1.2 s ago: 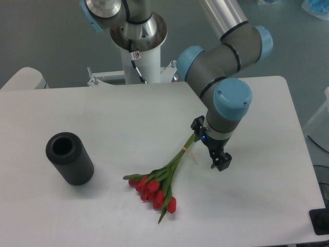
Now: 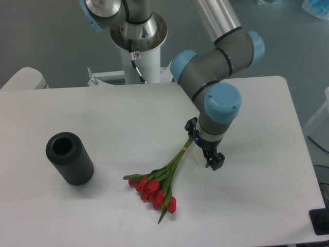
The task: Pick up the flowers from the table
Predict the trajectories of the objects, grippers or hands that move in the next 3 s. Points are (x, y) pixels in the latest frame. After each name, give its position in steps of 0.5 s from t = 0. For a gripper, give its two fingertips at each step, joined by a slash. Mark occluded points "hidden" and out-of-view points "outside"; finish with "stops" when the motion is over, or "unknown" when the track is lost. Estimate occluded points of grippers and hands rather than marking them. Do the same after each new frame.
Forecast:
bunch of red tulips: (164, 178) (164, 178) (164, 178) (163, 177) (163, 177) (167, 178) (173, 179)
gripper: (208, 166)/(192, 142) (200, 164)/(180, 144) (187, 167)/(168, 148) (183, 167)/(166, 152) (177, 163)/(173, 159) (183, 164)/(180, 161) (190, 163)/(188, 162)

